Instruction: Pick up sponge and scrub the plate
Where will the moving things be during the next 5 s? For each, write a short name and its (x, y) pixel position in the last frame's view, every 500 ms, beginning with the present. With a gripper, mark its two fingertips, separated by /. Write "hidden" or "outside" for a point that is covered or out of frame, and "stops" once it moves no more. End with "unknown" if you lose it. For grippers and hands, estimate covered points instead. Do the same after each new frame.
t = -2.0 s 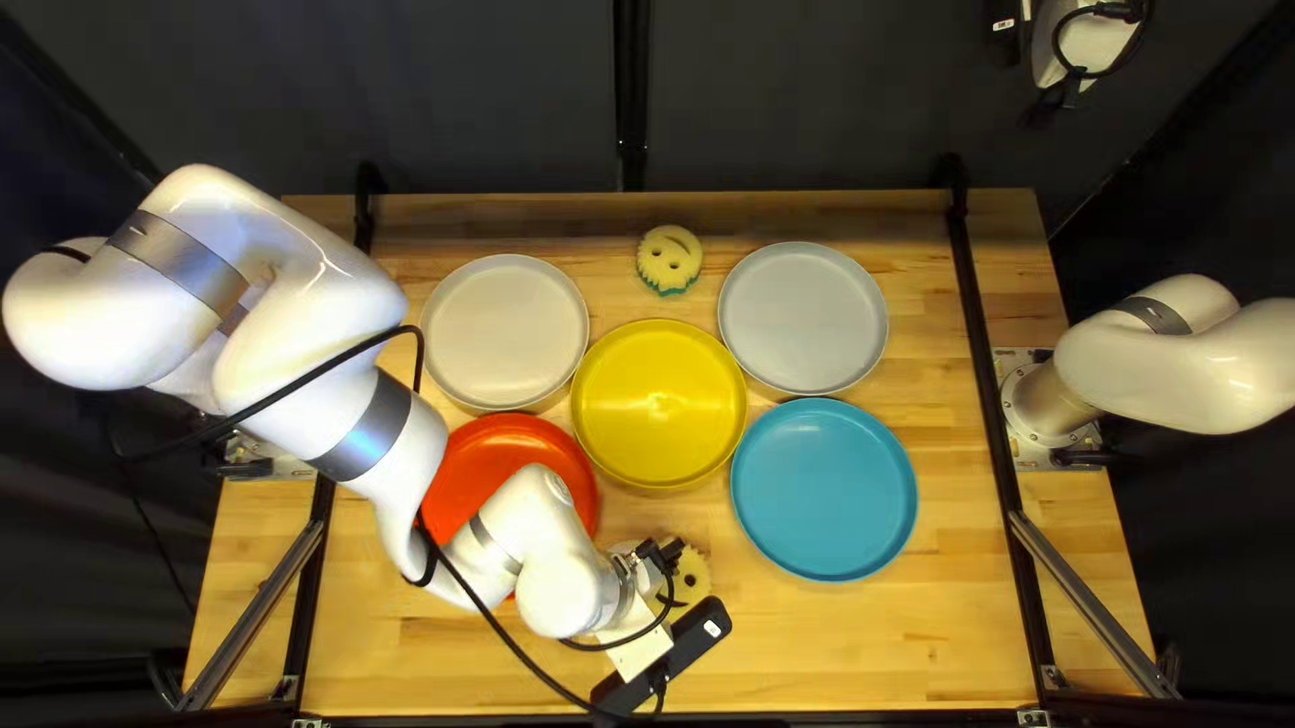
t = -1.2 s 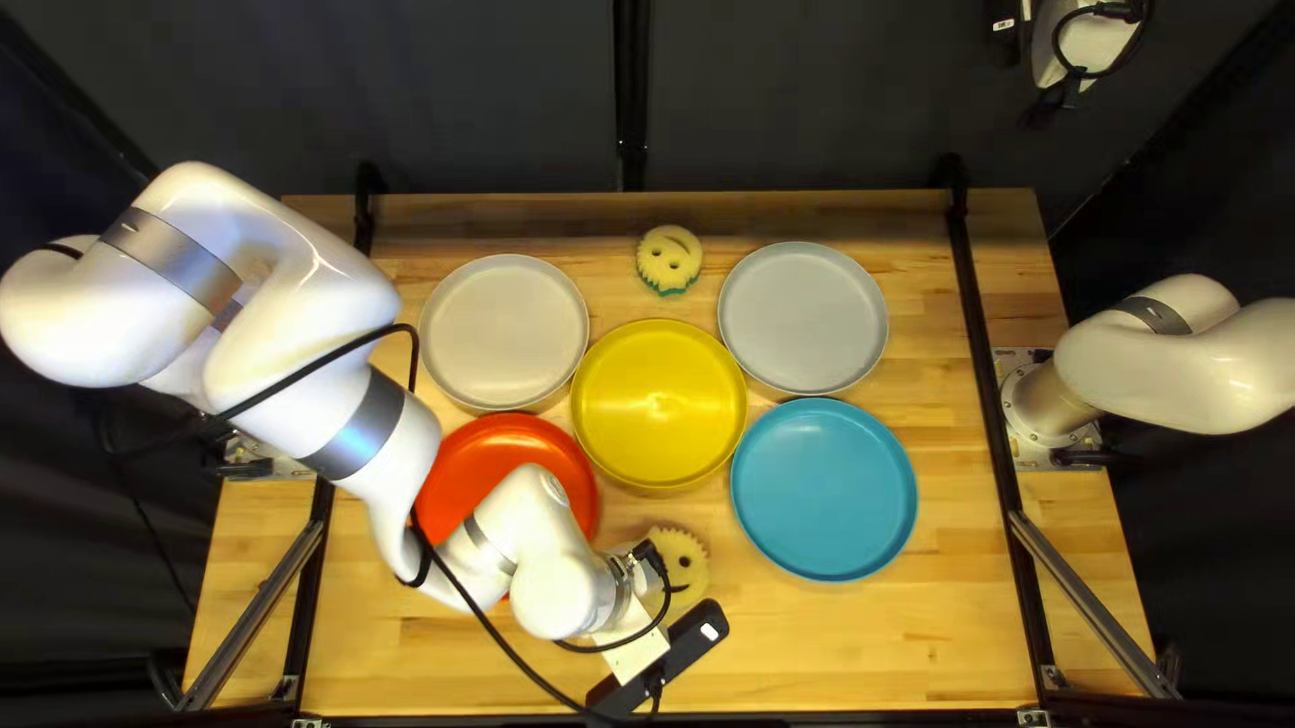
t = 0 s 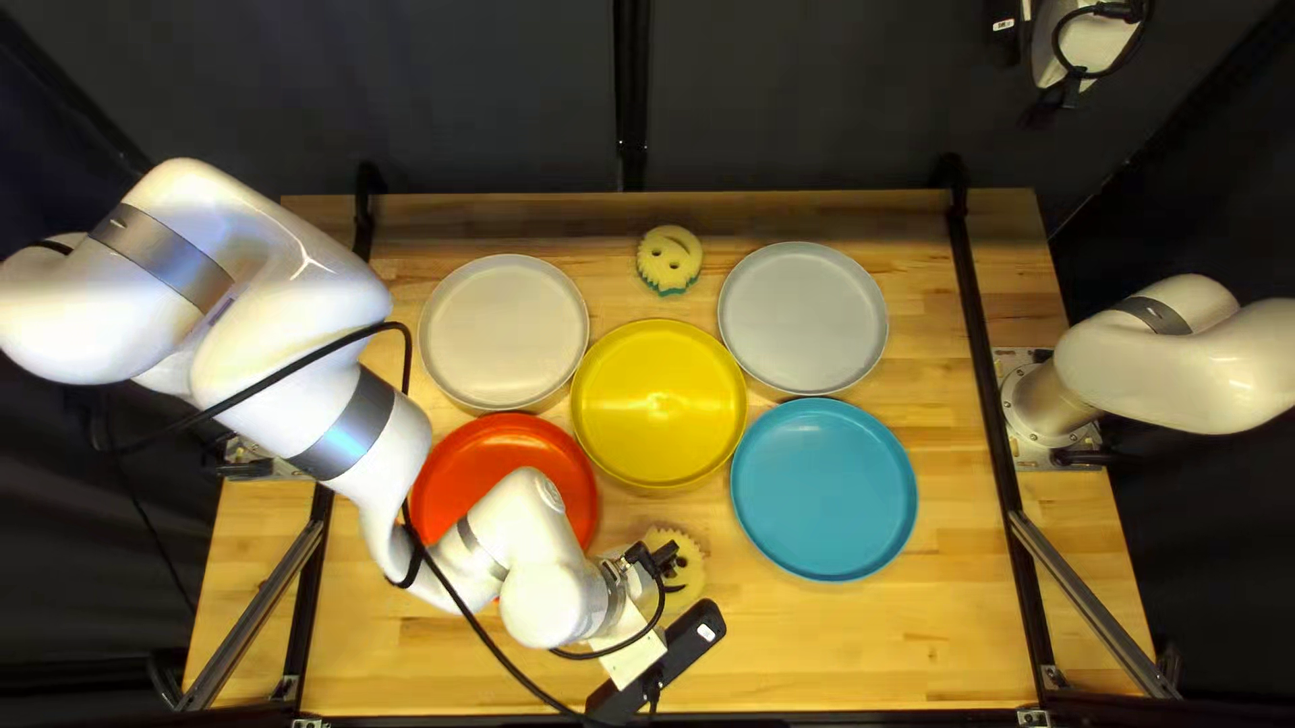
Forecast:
yellow and blue smiley sponge: (672, 560) (671, 560) (670, 560) (670, 560) (670, 560) (670, 560) (670, 560) (630, 554) (590, 549) (555, 541) (540, 518)
robot's left gripper: (663, 565)/(609, 611) (652, 561)/(607, 602) (631, 580)/(631, 580) (654, 556)/(602, 604) (654, 556)/(602, 604) (653, 556)/(602, 603) (630, 579)/(630, 579) (626, 579)/(626, 579) (569, 581)/(569, 581) (521, 561)/(521, 561) (508, 541)/(508, 541)

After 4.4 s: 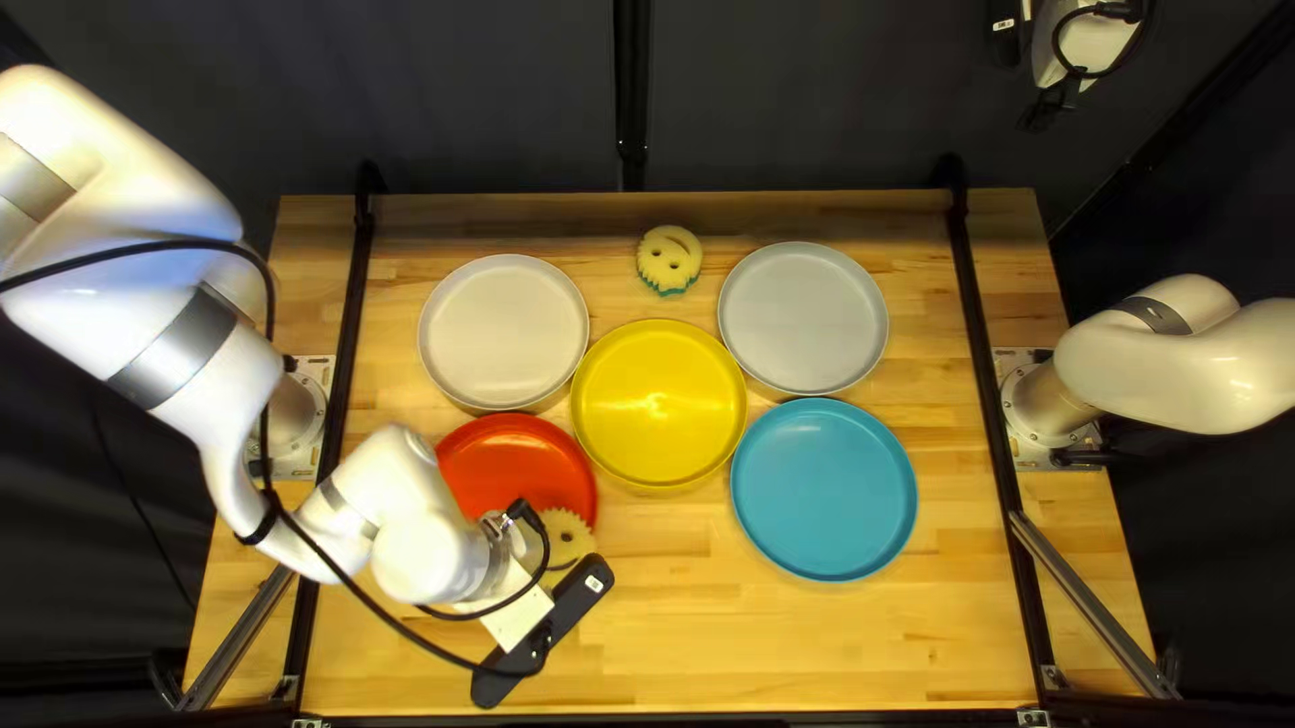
yellow and blue smiley sponge: (559, 544) (539, 528) (550, 471) (537, 487) (523, 504) (521, 483) (520, 512) (507, 538) (503, 538) (498, 538) (519, 509)
robot's left gripper: (526, 564)/(526, 564) (508, 550)/(508, 550) (523, 499)/(523, 499) (504, 522)/(504, 522) (493, 547)/(493, 547) (500, 493)/(500, 493) (491, 533)/(491, 533) (479, 555)/(479, 555) (458, 517)/(458, 517) (478, 561)/(478, 561) (495, 552)/(495, 552)

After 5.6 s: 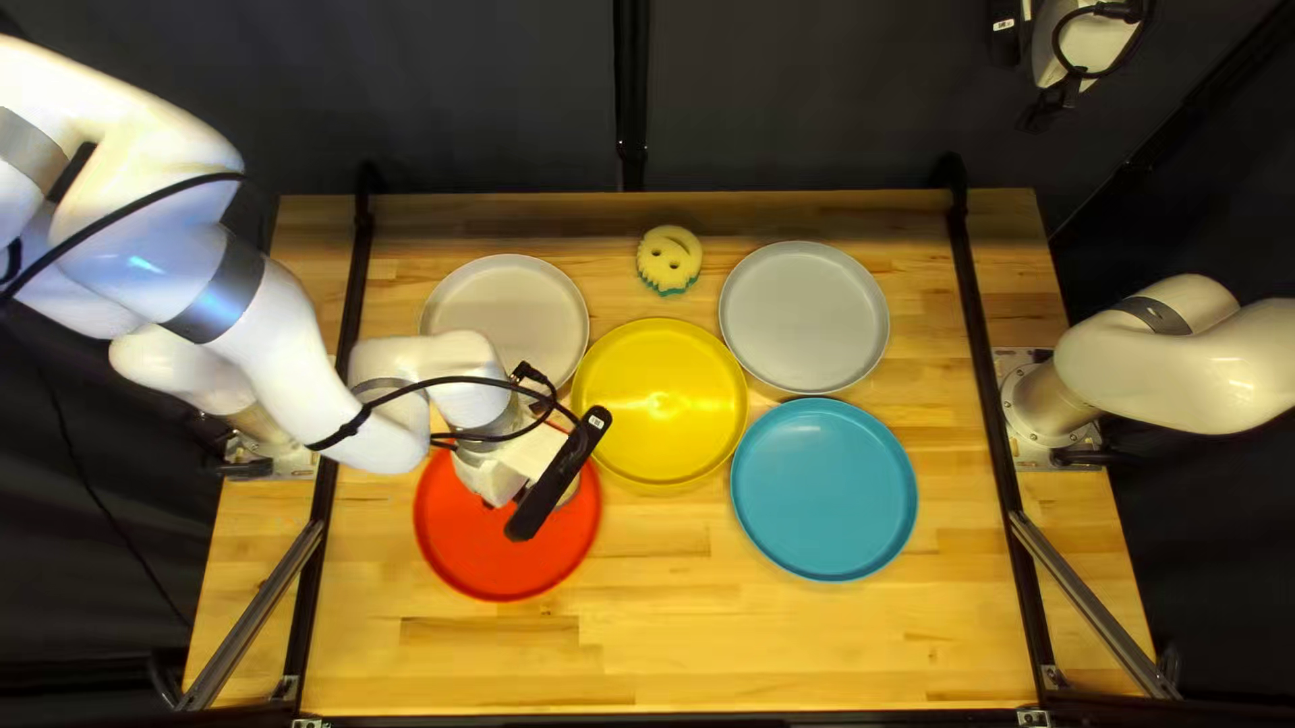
yellow and blue smiley sponge: (546, 471) (543, 507) (534, 530) (530, 532) (526, 535) (521, 515) (491, 501) (484, 537) (491, 517) (500, 495) (521, 521)
robot's left gripper: (519, 494)/(519, 494) (518, 552)/(518, 552) (515, 553)/(515, 553) (533, 519)/(533, 519) (505, 572)/(505, 572) (494, 541)/(494, 541) (462, 517)/(462, 517) (462, 564)/(462, 564) (462, 542)/(462, 542) (474, 517)/(474, 517) (503, 567)/(503, 567)

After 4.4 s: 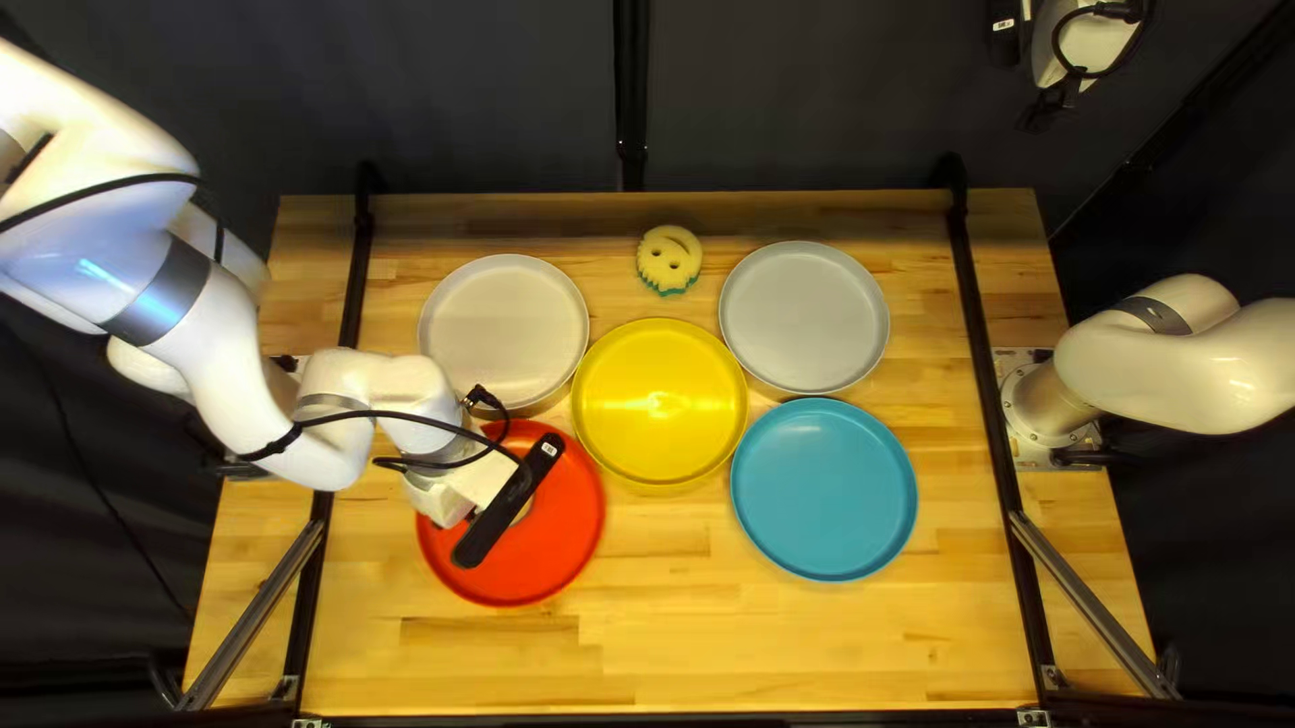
yellow and blue smiley sponge: (498, 491) (519, 518) (532, 530) (539, 531) (530, 533) (527, 513) (536, 471) (534, 437) (527, 411) (520, 385) (510, 364)
robot's left gripper: (472, 513)/(472, 513) (500, 562)/(500, 562) (516, 530)/(516, 530) (525, 536)/(525, 536) (497, 571)/(497, 571) (500, 537)/(500, 537) (512, 500)/(512, 500) (520, 452)/(520, 452) (520, 451)/(520, 451) (500, 417)/(500, 417) (488, 392)/(488, 392)

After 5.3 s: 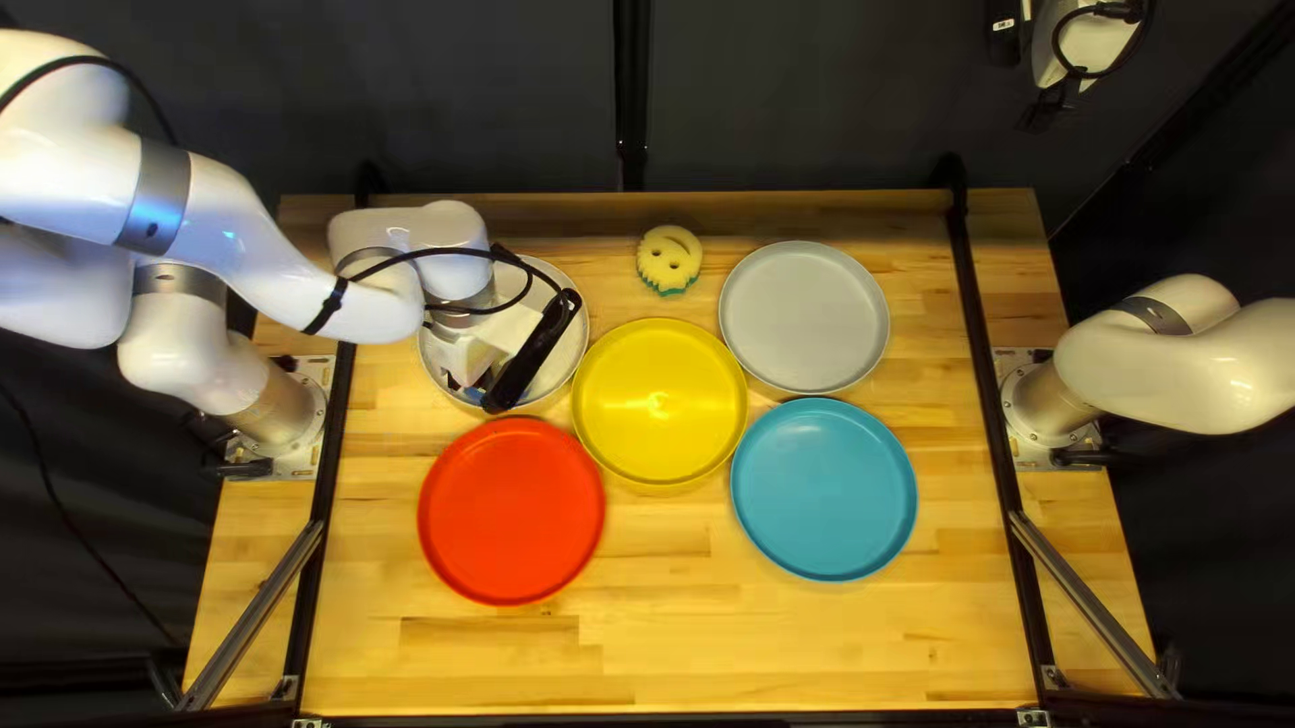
yellow and blue smiley sponge: (504, 354) (488, 340) (490, 344) (492, 349) (496, 349) (504, 339) (510, 332) (512, 335) (513, 338) (500, 338) (489, 327)
robot's left gripper: (479, 380)/(479, 380) (466, 359)/(466, 359) (455, 342)/(455, 342) (463, 369)/(463, 369) (469, 359)/(469, 359) (492, 328)/(492, 328) (483, 354)/(483, 354) (483, 364)/(483, 364) (512, 343)/(512, 343) (474, 358)/(474, 358) (469, 338)/(469, 338)

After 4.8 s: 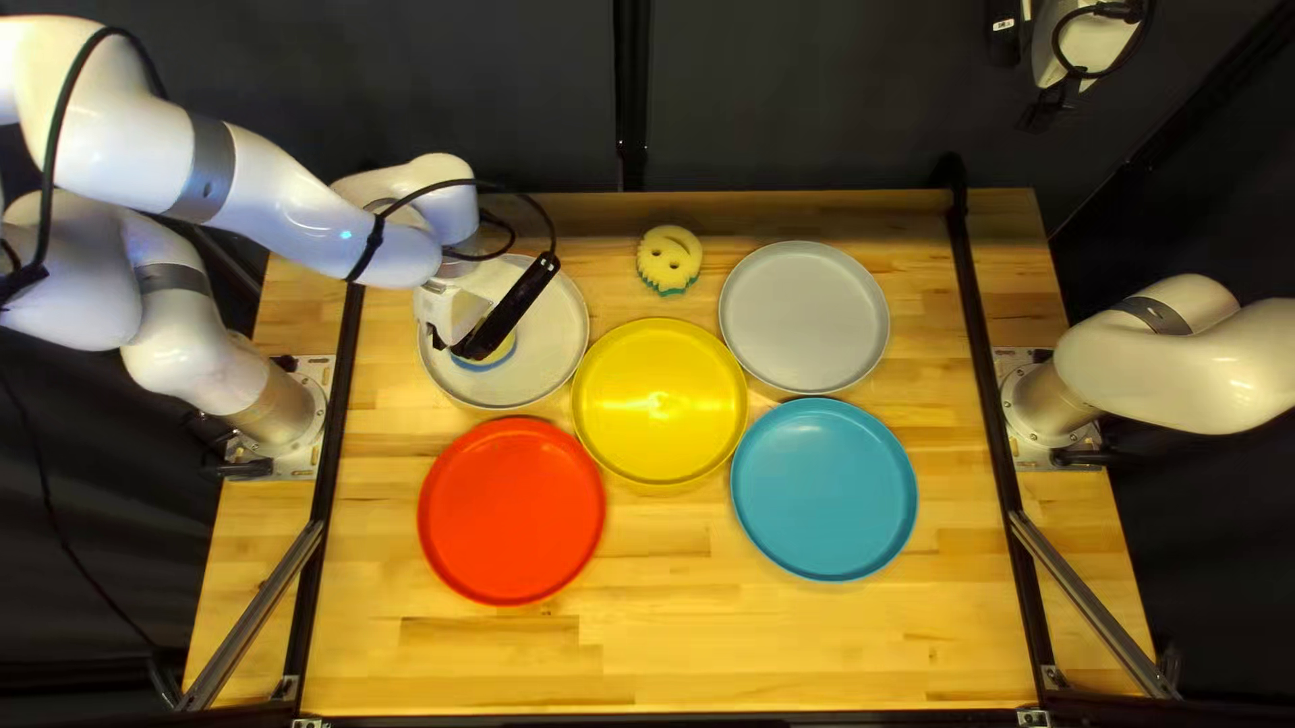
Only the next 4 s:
yellow and blue smiley sponge: (482, 336) (501, 314) (506, 350) (519, 331) (522, 324) (508, 333) (496, 328) (519, 312) (494, 333)
robot's left gripper: (461, 351)/(461, 351) (482, 327)/(482, 327) (484, 360)/(484, 360) (497, 340)/(497, 340) (512, 332)/(512, 332) (481, 361)/(481, 361) (477, 341)/(477, 341) (503, 325)/(503, 325) (477, 355)/(477, 355)

